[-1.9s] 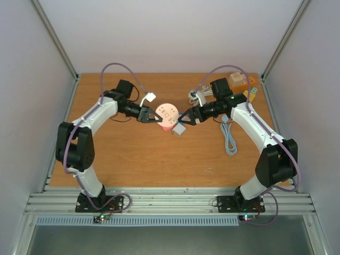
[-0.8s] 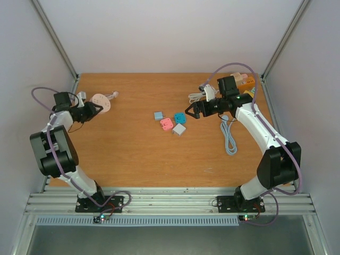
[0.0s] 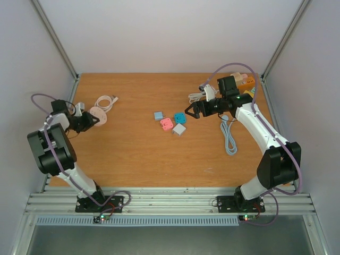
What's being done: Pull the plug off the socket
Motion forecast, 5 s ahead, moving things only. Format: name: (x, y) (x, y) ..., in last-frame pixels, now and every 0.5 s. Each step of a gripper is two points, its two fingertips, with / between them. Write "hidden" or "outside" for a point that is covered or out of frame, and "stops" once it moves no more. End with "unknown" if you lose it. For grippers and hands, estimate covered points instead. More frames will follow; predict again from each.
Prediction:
round pink socket: (97, 116) (95, 122) stops
light blue power strip: (247, 100) (247, 100) (247, 100) (247, 100) (247, 100) (247, 100) (247, 100) (248, 103) (245, 102) (228, 101) (187, 113)
yellow cube plug: (247, 99) (247, 99) (247, 99) (247, 99) (247, 99) (247, 99) (247, 99) (248, 102) hidden hidden (184, 114)
green plug: (254, 91) (254, 91) (254, 91) hidden hidden hidden hidden hidden hidden (231, 88) (185, 98)
robot's left gripper: (96, 122)/(99, 119) (83, 128)/(95, 119) (89, 116)/(103, 111) (112, 112)/(126, 116) (119, 114)/(131, 121) (119, 114)/(132, 122) (119, 114)/(132, 122) (120, 115)/(132, 122) (120, 115)/(132, 122) (123, 107)/(134, 113) (132, 104)/(138, 113)
robot's right gripper: (187, 116)/(197, 105) (187, 116)/(197, 105) (203, 107)/(218, 97) (240, 101)/(260, 97) (241, 94)/(261, 94) (239, 100)/(255, 100) (240, 100)/(255, 101) (242, 100)/(253, 101) (247, 103)/(259, 104) (218, 102)/(230, 97) (187, 117)/(193, 106)

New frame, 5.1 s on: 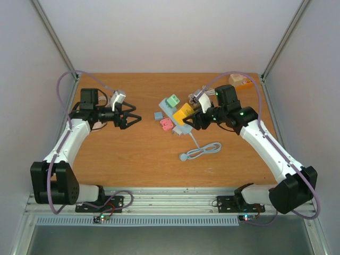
light blue power strip: (175, 116) (168, 131) (164, 138) (163, 142) (162, 143) (161, 144) (161, 146) stops
yellow cube plug: (184, 114) (178, 127) (174, 133) (172, 137) (170, 139) (169, 140) (169, 141) stops
green plug: (172, 101) (164, 115) (159, 122) (157, 126) (156, 129) (155, 131) (155, 132) (155, 134) stops
robot's left gripper: (137, 107)/(141, 118) (151, 119)/(148, 136) (157, 125)/(153, 140) (157, 132)/(155, 139) (157, 134)/(155, 141) (155, 136)/(154, 144) stops
robot's right gripper: (185, 123)/(189, 111) (181, 137)/(182, 124) (179, 142)/(178, 129) (177, 145)/(176, 132) (176, 147)/(175, 134) (176, 149)/(174, 135) stops

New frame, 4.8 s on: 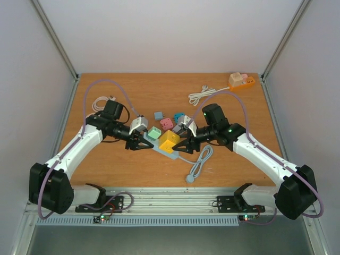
light blue power strip: (160, 146) (160, 150) (160, 155) (160, 154) (160, 152) (160, 152) stops
yellow cube plug: (169, 142) (168, 146) (168, 151) (168, 151) (168, 149) (169, 148) stops
green plug: (154, 133) (154, 137) (155, 142) (155, 142) (155, 140) (156, 139) stops
robot's left gripper: (155, 137)/(154, 145) (154, 141)/(152, 149) (155, 145)/(153, 154) (155, 145)/(153, 154) (154, 143)/(153, 152) (155, 142)/(154, 151) (156, 142)/(154, 150) (156, 141)/(155, 149) (156, 142)/(154, 150) stops
robot's right gripper: (174, 150)/(173, 136) (175, 154)/(171, 133) (172, 159)/(167, 139) (170, 160)/(166, 147) (170, 157)/(166, 144) (171, 155)/(168, 143) stops

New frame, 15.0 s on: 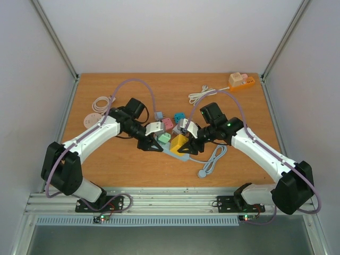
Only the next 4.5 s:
light blue power strip: (171, 149) (171, 149) (170, 150) (166, 153) (164, 154) (164, 154) (165, 154) (166, 154) stops
yellow cube plug: (180, 145) (180, 145) (180, 143) (181, 134) (186, 117) (194, 118) (193, 119) (197, 121) stops
green plug: (164, 138) (164, 139) (163, 140) (160, 143) stops
robot's left gripper: (164, 142)/(163, 150) (163, 143)/(163, 151) (163, 142)/(163, 150) (159, 146)/(159, 154) stops
robot's right gripper: (180, 152)/(178, 139) (180, 152)/(178, 139) (181, 152)/(179, 138) (180, 145)/(178, 131) (184, 121)/(189, 112) (191, 118)/(197, 116) (190, 119)/(196, 118) (194, 117)/(204, 114) (191, 114)/(198, 104) (173, 142)/(171, 123)

